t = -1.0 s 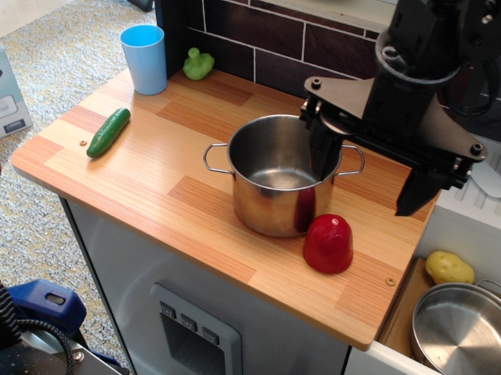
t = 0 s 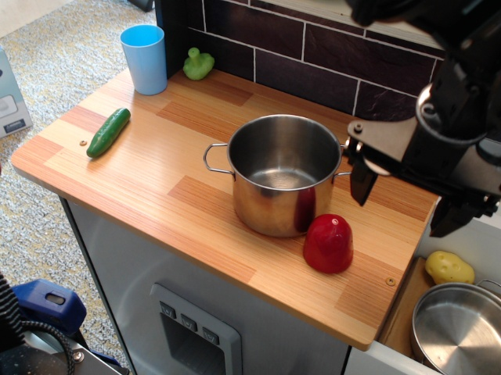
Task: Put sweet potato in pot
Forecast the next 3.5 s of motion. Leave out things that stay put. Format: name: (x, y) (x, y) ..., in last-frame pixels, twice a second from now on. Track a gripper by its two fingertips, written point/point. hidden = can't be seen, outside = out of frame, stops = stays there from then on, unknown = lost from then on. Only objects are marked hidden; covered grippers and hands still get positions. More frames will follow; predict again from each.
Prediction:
red sweet potato: (328, 244) (328, 244) (328, 244) (329, 244) (332, 246) (331, 240) (329, 171) (298, 109)
black robot gripper: (361, 205)/(432, 236) (346, 226)/(413, 255) (320, 231)/(383, 262) (302, 234)/(362, 262) (304, 245)/(362, 270) (302, 242)/(356, 261) (294, 165)/(352, 198) (268, 101)/(319, 138)

